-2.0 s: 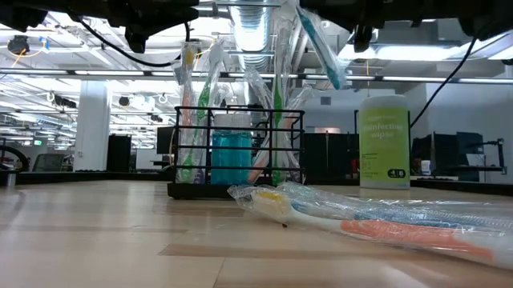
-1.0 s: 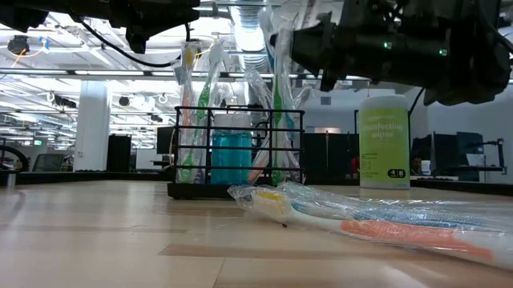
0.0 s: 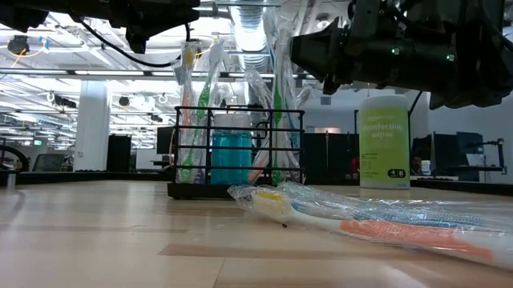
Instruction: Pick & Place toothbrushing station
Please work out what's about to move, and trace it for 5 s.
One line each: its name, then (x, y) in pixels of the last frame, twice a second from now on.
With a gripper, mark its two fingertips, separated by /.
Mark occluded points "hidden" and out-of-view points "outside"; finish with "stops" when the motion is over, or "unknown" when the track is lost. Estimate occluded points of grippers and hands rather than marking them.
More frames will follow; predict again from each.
wrapped blue toothbrush: (282, 70) (289, 64) (298, 48) (291, 69) (290, 85) (289, 108) (289, 115) stops
robot's right gripper: (274, 48)/(274, 48) (284, 43)/(284, 43) (299, 39)/(299, 39) (290, 47)/(290, 47) (289, 59)/(289, 59) (286, 80)/(286, 80) (290, 83)/(290, 84) (294, 72)/(291, 79) (310, 80)/(307, 86) (363, 62)/(351, 80) (367, 144)/(358, 161)

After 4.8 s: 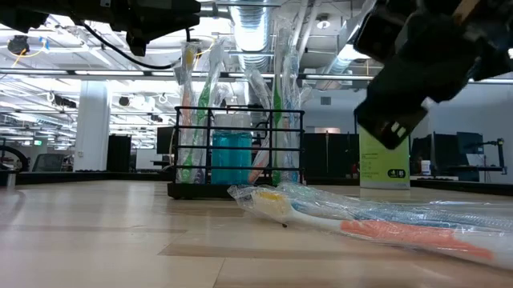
wrapped green toothbrush: (386, 200) (386, 200) (386, 200) (386, 200) (386, 200) (386, 200) (386, 200) (386, 200) (387, 197) (369, 153) (331, 58)
robot's right gripper: (369, 94)/(358, 113) (356, 176)/(346, 193) (351, 186)/(341, 203) (344, 166)/(335, 184) (344, 171)/(338, 186) (339, 170)/(331, 192) (338, 184)/(331, 203) (323, 201)/(320, 214) (327, 211)/(327, 211) (299, 140)/(299, 140) (275, 26)/(275, 26)

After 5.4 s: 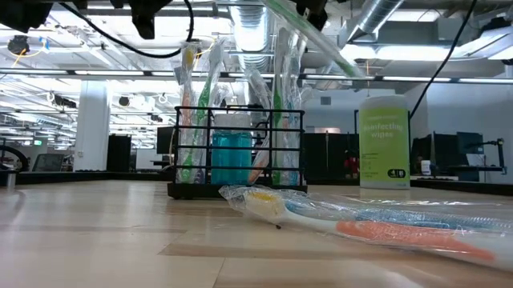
wrapped green toothbrush: (295, 19) (289, 2) (281, 2) (273, 2) (265, 2) (259, 2) (231, 1) (215, 2) (210, 3) (206, 4) (204, 8)

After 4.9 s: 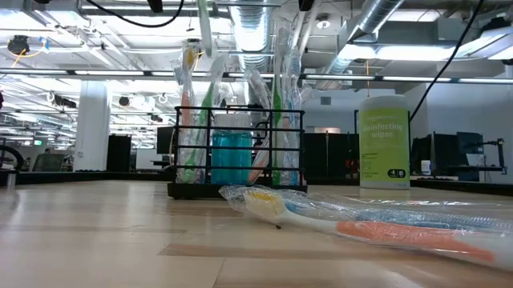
wrapped green toothbrush: (203, 4) (201, 31) (198, 64) (201, 91) (204, 104) (202, 107) (200, 109) (198, 112) stops
robot's left gripper: outside outside (199, 8)/(199, 7) (216, 34)/(216, 33) (218, 46)/(218, 45) (217, 49)/(216, 48) (213, 54)/(213, 53) (210, 58)/(210, 57) (208, 64)/(208, 63) (206, 64)/(206, 58) (204, 55)/(203, 43)

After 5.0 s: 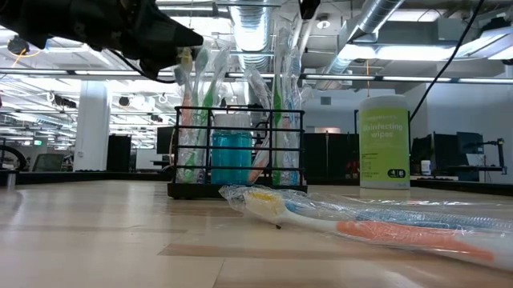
wrapped blue toothbrush: (389, 215) (389, 215) (389, 215) (389, 215) (389, 215) (389, 215) (389, 217) (388, 218) (377, 216) (346, 73) (338, 30)
wrapped orange toothbrush: (372, 230) (372, 230) (372, 230) (372, 230) (372, 230) (372, 230) (372, 230) (372, 230) (340, 238) stops
robot's left gripper: (204, 55)/(203, 43) (195, 19)/(191, 2) stops
robot's right gripper: outside outside (356, 0)/(350, 13) (367, 115)/(360, 124) (359, 192)/(353, 199) (360, 190)/(353, 199) (350, 196)/(339, 215) (342, 213)/(333, 229) (331, 214)/(330, 215) (289, 52)/(289, 52) outside

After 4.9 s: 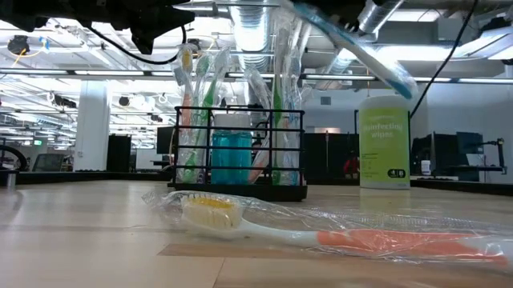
wrapped blue toothbrush: (338, 34) (338, 14) (304, 10) (292, 23) (281, 52) (275, 75) (274, 92) (273, 109) (272, 118) stops
robot's right gripper: (287, 0)/(287, 0) outside outside outside (271, 24)/(271, 24) (272, 40)/(272, 40) (274, 48)/(274, 48) (269, 82)/(269, 82) (266, 92)/(266, 92) (266, 88)/(267, 91) (290, 55)/(291, 61)

